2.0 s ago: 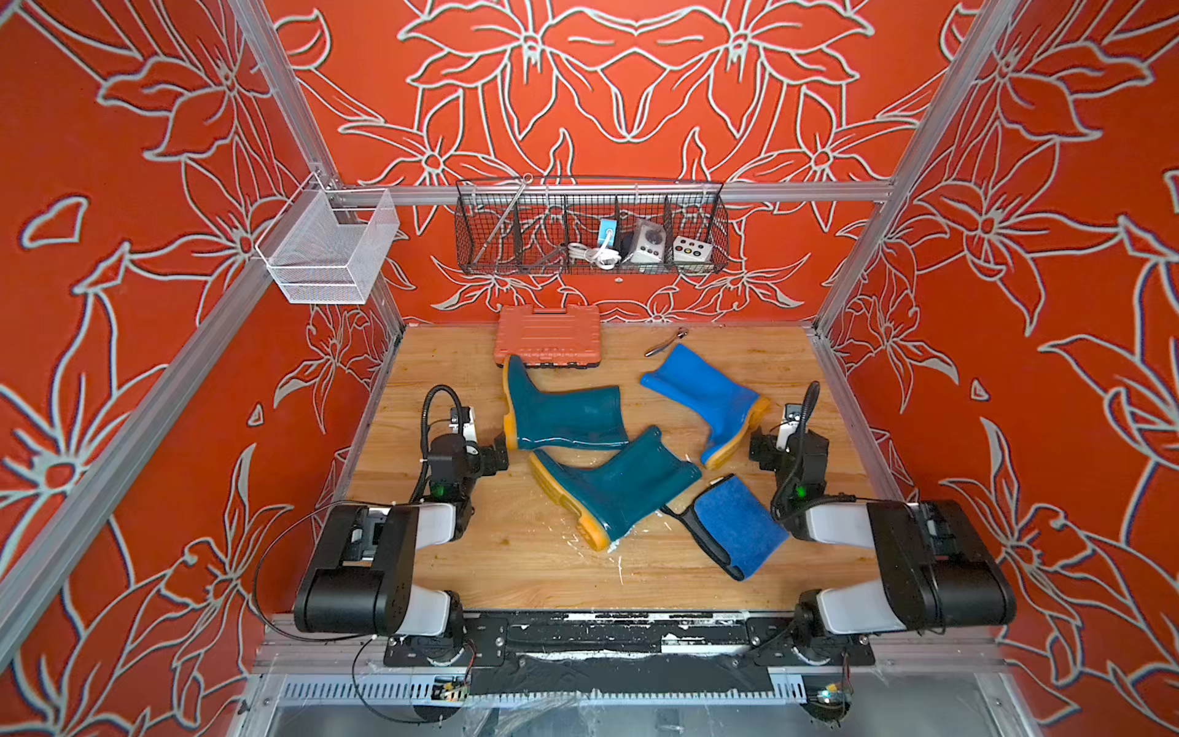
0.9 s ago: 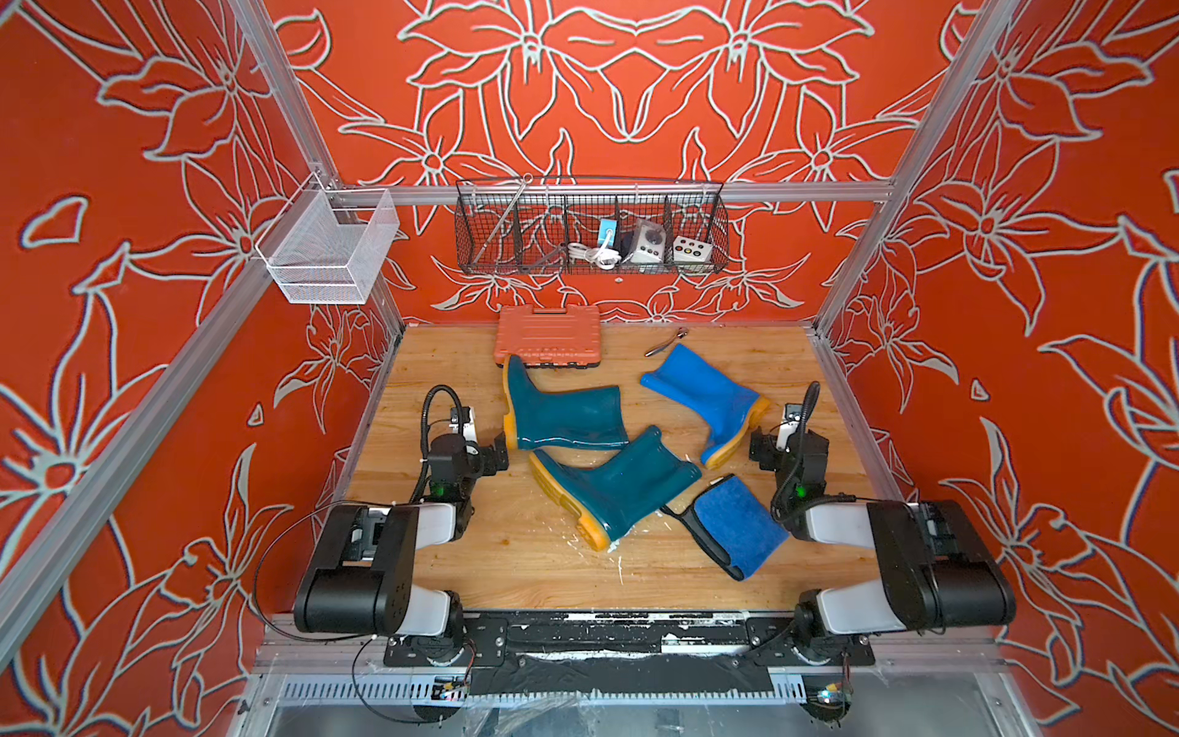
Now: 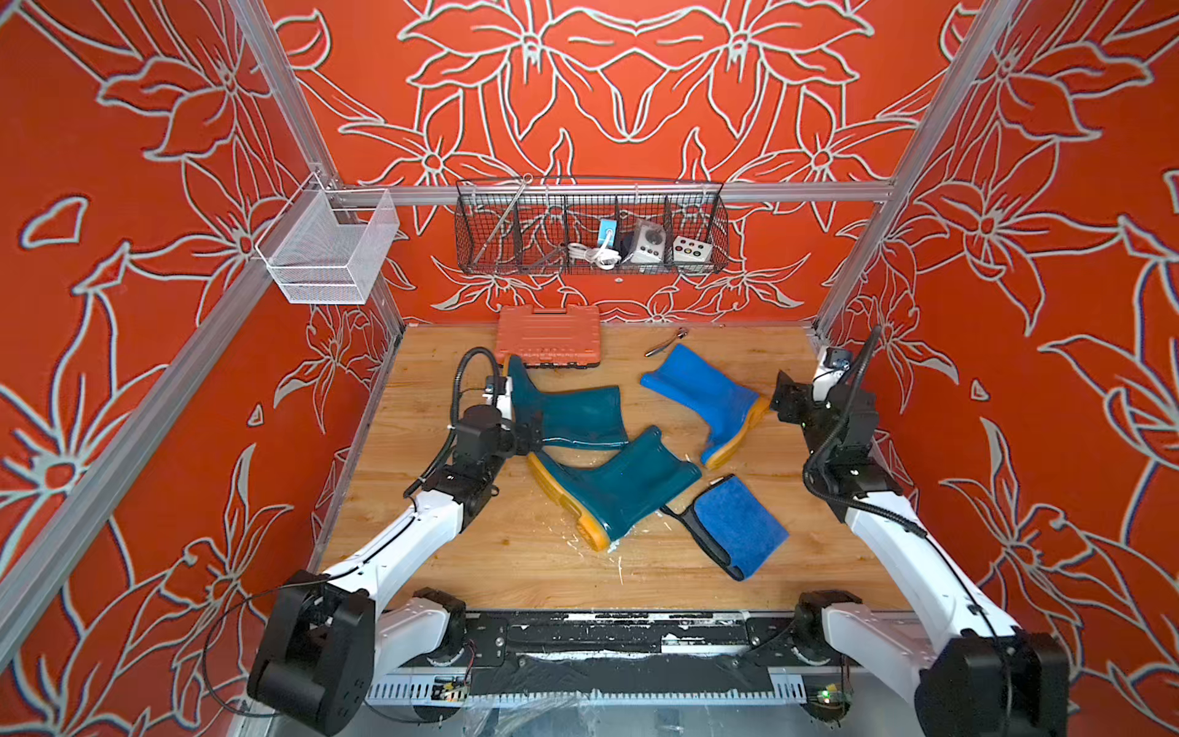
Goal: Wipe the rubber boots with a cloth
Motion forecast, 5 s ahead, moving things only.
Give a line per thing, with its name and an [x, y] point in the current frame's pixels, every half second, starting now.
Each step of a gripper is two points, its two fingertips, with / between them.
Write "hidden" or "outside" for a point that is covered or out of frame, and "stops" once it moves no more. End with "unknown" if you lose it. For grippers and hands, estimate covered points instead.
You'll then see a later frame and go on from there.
teal rubber boot with yellow sole: [613, 488] [613, 488] [611, 490] [601, 495] [597, 497] [597, 497] [597, 497] [597, 497] [598, 497] [607, 499] [635, 503]
blue cloth with black trim: [733, 525] [733, 525] [734, 525] [735, 527] [728, 527] [724, 527] [723, 525] [701, 485] [623, 492] [633, 497] [655, 497]
robot's left gripper: [498, 408]/[542, 413] [625, 458]/[658, 474] [577, 497]/[614, 508] [551, 491]/[591, 496] [538, 495]/[578, 497] [536, 494]/[575, 495] [527, 493]/[568, 494] [492, 498]/[537, 487] [523, 519]/[557, 507] [555, 519]/[564, 517] [586, 514]/[607, 512]
robot's right gripper: [777, 372]/[819, 378] [700, 410]/[735, 405] [651, 457]/[675, 449] [696, 487]/[733, 481] [693, 528]/[717, 530] [686, 513]/[731, 508] [694, 529]/[714, 525] [704, 484]/[708, 483] [609, 497]/[617, 493] [621, 509]/[624, 508] [640, 503]/[643, 501]

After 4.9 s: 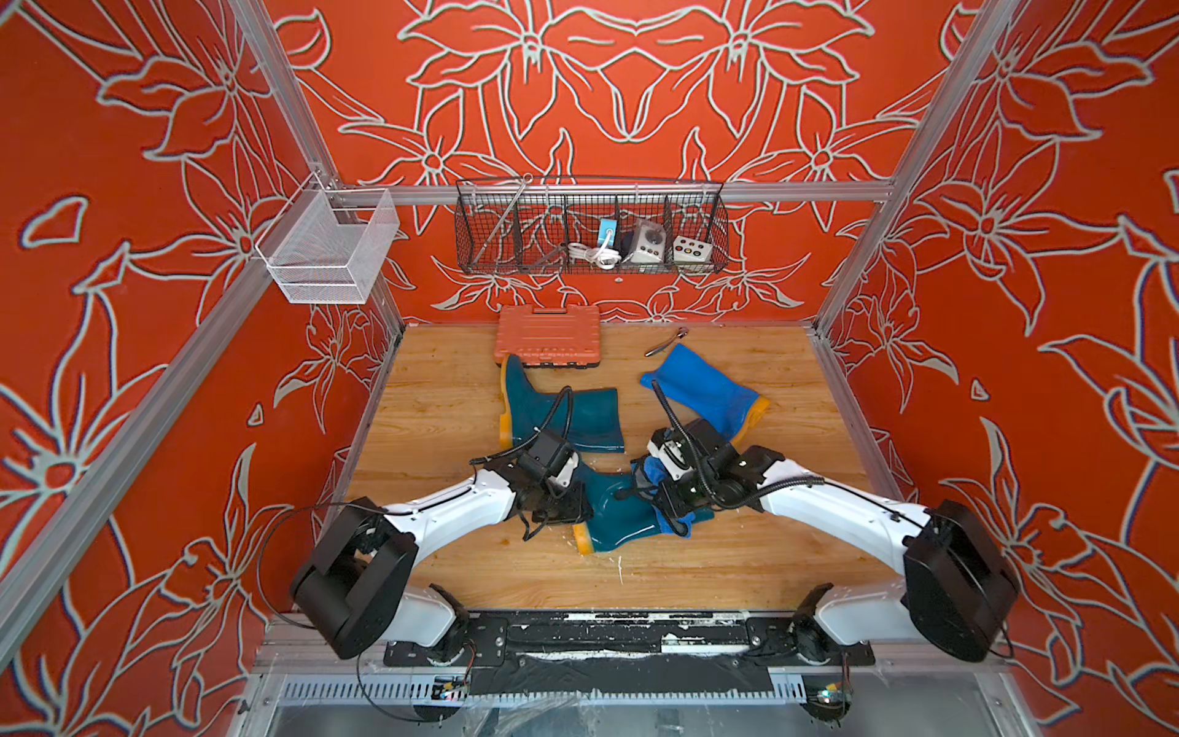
blue cloth with black trim: [665, 496] [632, 497] [661, 484] [638, 486] [610, 490] [601, 481] [610, 474] [628, 474] [626, 475] [636, 475] [650, 477]
robot's left gripper: [582, 516]/[593, 515] [577, 518]/[603, 516] [585, 516]/[606, 514] [574, 521]/[587, 519] [554, 527]/[577, 526] [557, 530]/[577, 528] [558, 532]/[576, 530] [560, 531]/[576, 530] [560, 530]/[572, 528] [564, 520]/[574, 516] [564, 518]/[574, 515]
robot's right gripper: [654, 502]/[658, 501] [628, 498]/[632, 497] [621, 493]/[624, 491] [607, 493]/[611, 492] [645, 487]/[649, 487] [625, 475]/[628, 474] [569, 493]/[573, 491] [618, 478]/[621, 477] [646, 465]/[649, 465] [598, 495]/[601, 494] [594, 507]/[597, 505]

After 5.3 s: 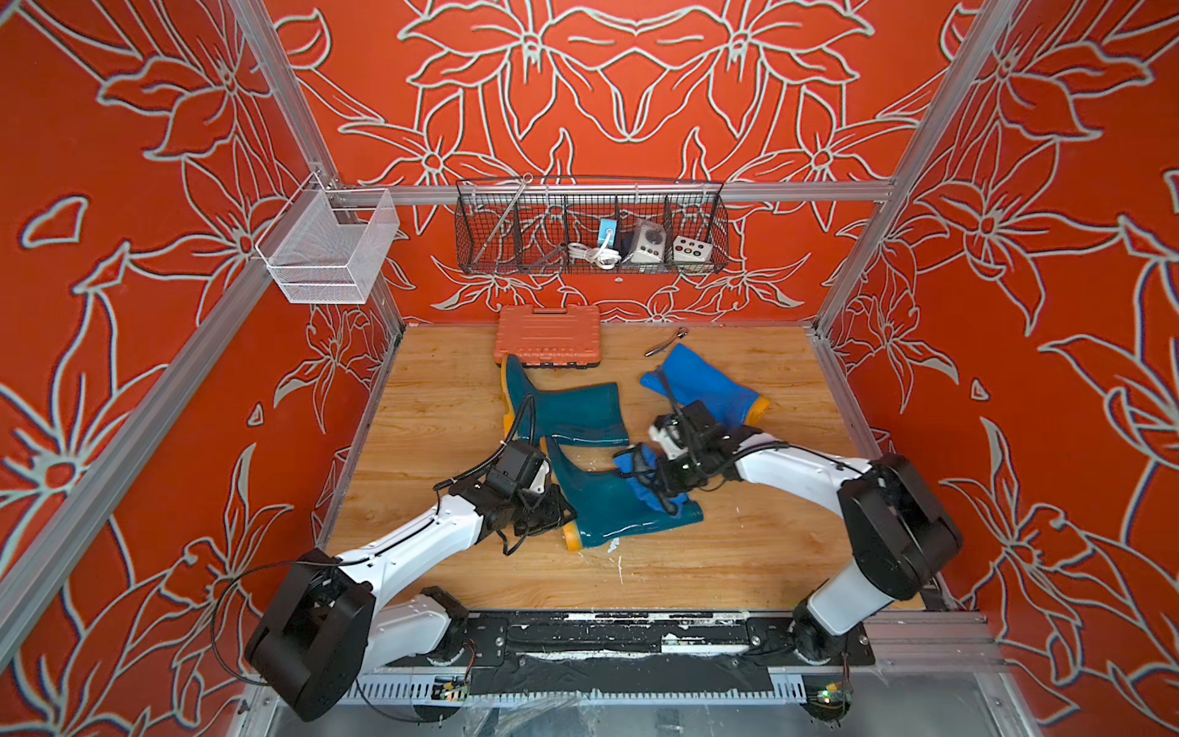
blue cloth with black trim: [652, 479] [606, 510] [622, 514] [653, 511] [686, 505] [674, 514] [641, 528] [671, 511] [653, 515] [677, 504] [677, 485]
robot's right gripper: [652, 486]/[656, 486] [596, 525]/[600, 523] [643, 519]/[646, 518] [674, 505]/[678, 505] [611, 544]/[614, 541] [681, 508]/[685, 507] [652, 522]/[656, 520] [612, 540]/[616, 536] [680, 507]/[683, 505] [622, 523]/[626, 520] [676, 496]/[680, 495]

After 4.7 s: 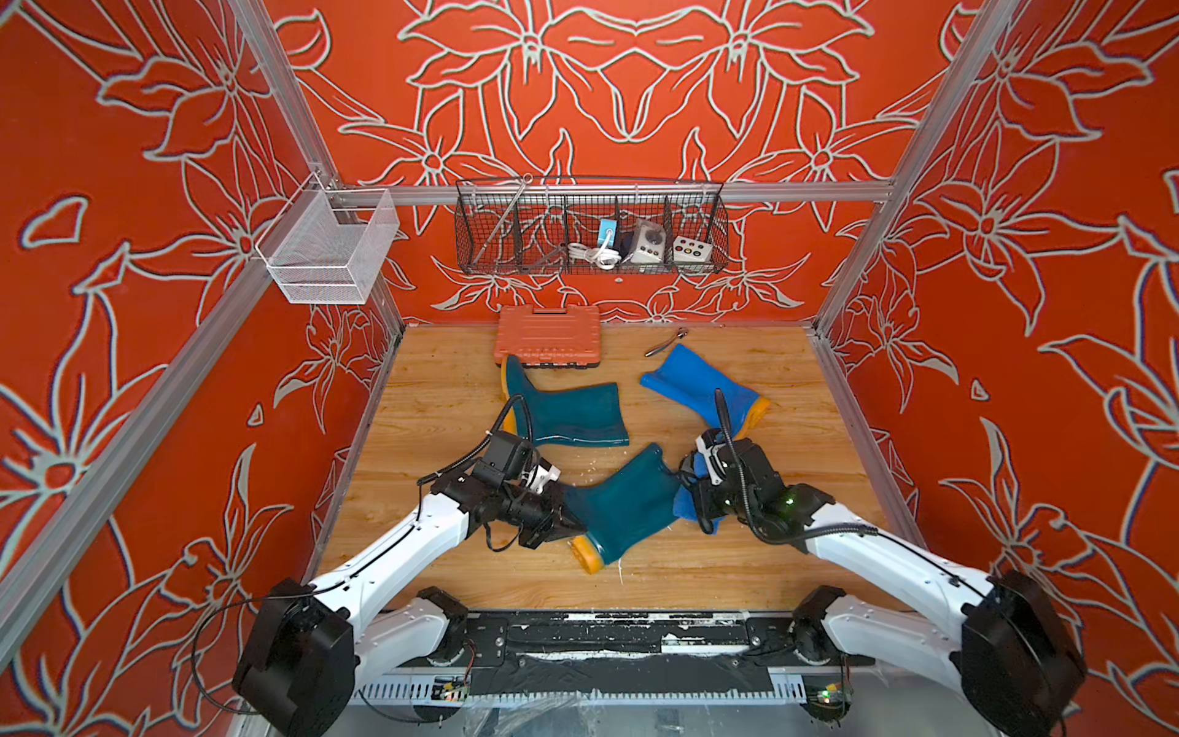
teal rubber boot with yellow sole: [612, 509] [616, 510] [619, 516] [623, 522] [627, 526] [628, 527] [630, 528] [632, 543] [635, 548] [637, 537] [634, 528]
blue cloth with black trim: [698, 490] [663, 481] [650, 497] [623, 501] [610, 494] [623, 495] [622, 468] [619, 491] [612, 513] [603, 518] [602, 490]
robot's left gripper: [585, 530]/[585, 530] [550, 542]/[582, 528] [574, 530]/[579, 529] [574, 529]/[578, 530] [564, 512]/[592, 516] [566, 541]/[585, 543] [572, 535]/[581, 538] [565, 545]/[574, 549] [571, 526]/[594, 536] [578, 534]/[586, 537] [575, 524]/[584, 527]
robot's right gripper: [690, 490]/[693, 489] [656, 482]/[660, 481] [640, 497]/[643, 496] [595, 514]/[598, 512] [625, 500]/[629, 499] [620, 494]/[623, 494] [605, 478]/[608, 478] [604, 512]/[607, 512] [613, 487]/[616, 486] [595, 534]/[597, 532] [589, 482]/[591, 482]

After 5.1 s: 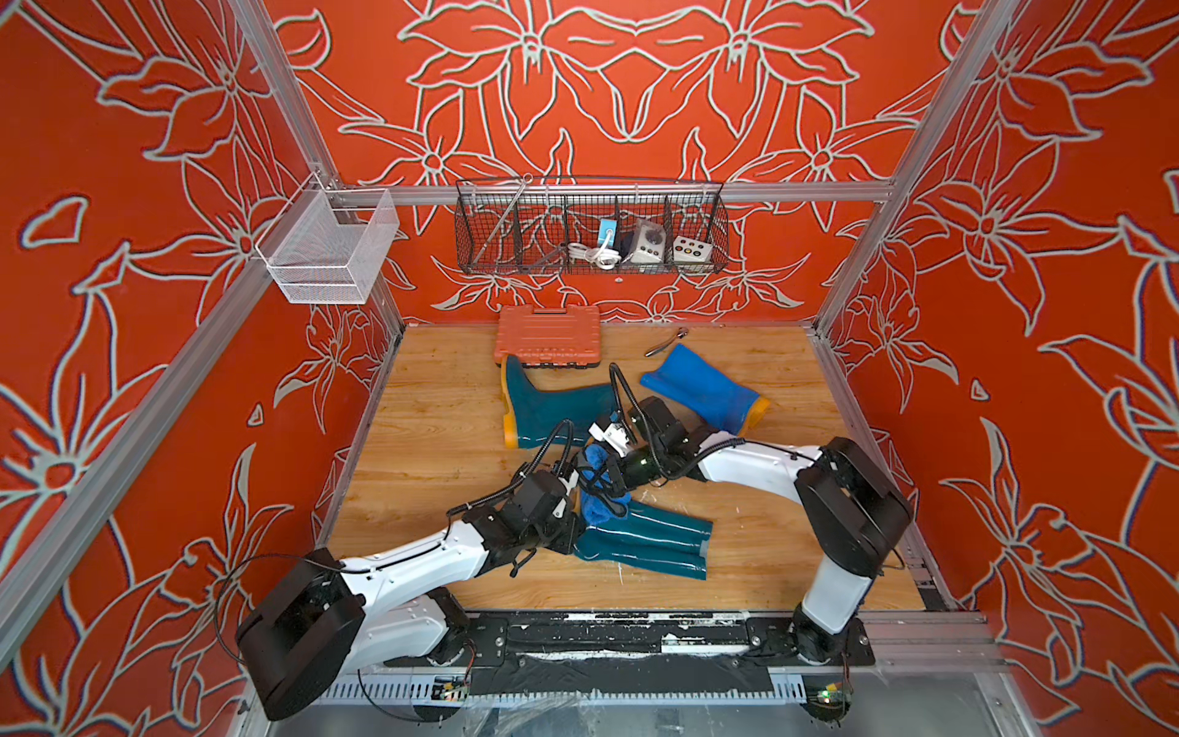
teal rubber boot with yellow sole: [634, 527] [632, 527] [634, 531] [632, 531] [622, 514] [620, 512] [617, 510] [621, 506] [658, 467] [606, 497] [574, 520]
blue cloth with black trim: [602, 483] [604, 439] [601, 485] [599, 469] [675, 435] [704, 454] [733, 474] [733, 474] [737, 477] [728, 482] [690, 514]
robot's left gripper: [575, 526]/[584, 529] [575, 528]/[584, 531] [576, 530]/[584, 534] [574, 532]/[583, 534] [554, 514]/[578, 515] [616, 520]/[642, 551] [667, 554]/[675, 595] [676, 560]/[676, 562] [683, 398]/[684, 399] [518, 477]/[519, 477] [484, 496]/[516, 482]
robot's right gripper: [587, 492]/[589, 491] [591, 442]/[594, 442] [587, 486]/[590, 485] [571, 474]/[574, 473] [672, 428]/[676, 428] [720, 453]/[724, 453] [729, 466]/[733, 466] [729, 466]/[733, 467] [729, 469]/[733, 469] [721, 477]/[725, 477] [676, 516]/[680, 515]

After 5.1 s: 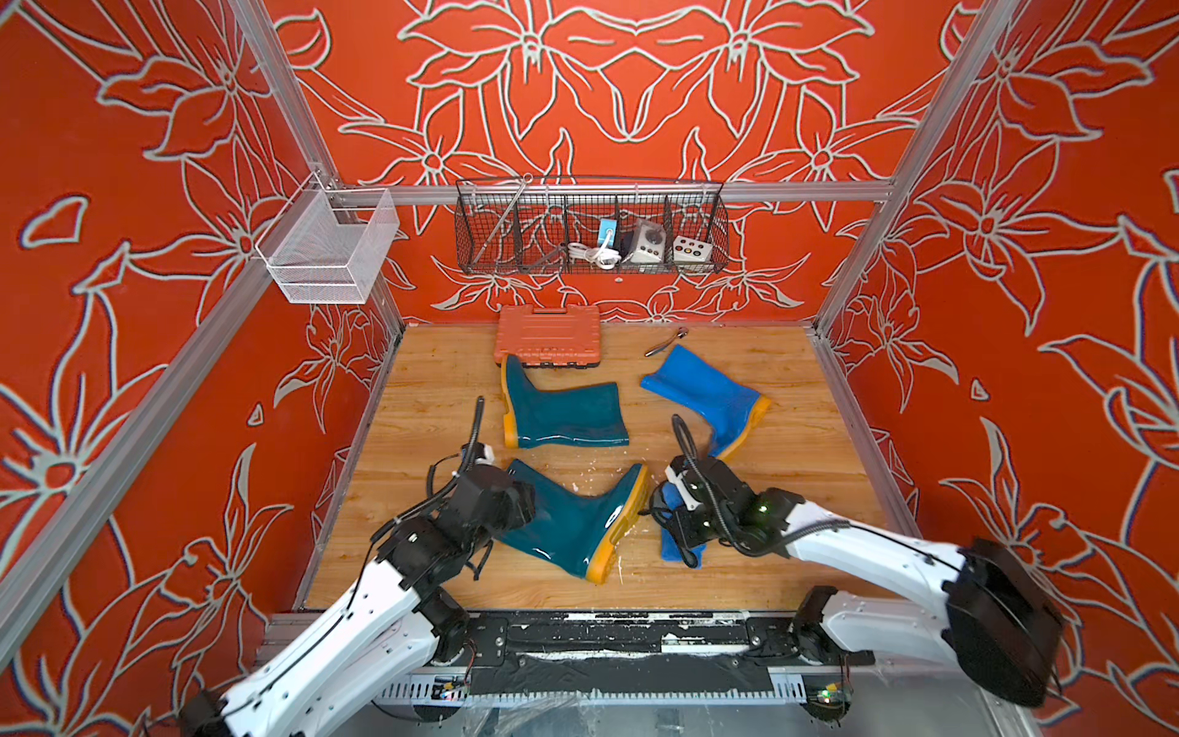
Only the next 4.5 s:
teal rubber boot with yellow sole: [573, 521] [597, 514] [617, 510] [625, 509] [623, 510] [621, 512] [621, 512] [628, 509] [642, 505] [640, 507]
blue cloth with black trim: [682, 521] [672, 496] [686, 469] [639, 483] [593, 499] [575, 498] [609, 479] [601, 476] [597, 479] [615, 475]
robot's left gripper: [503, 500]/[534, 491] [604, 537]/[626, 535] [585, 499]/[612, 492] [557, 537]/[574, 526] [569, 530]/[569, 529] [564, 532]/[565, 531] [563, 533]/[564, 533] [582, 522]/[583, 522] stops
robot's right gripper: [667, 526]/[670, 525] [662, 497]/[666, 496] [692, 455]/[696, 454] [609, 492]/[613, 489] [629, 486]/[632, 485] [560, 507]/[563, 505] [603, 485]/[607, 483] [647, 463]/[651, 462] [570, 497]/[573, 495] [602, 484]/[606, 482]

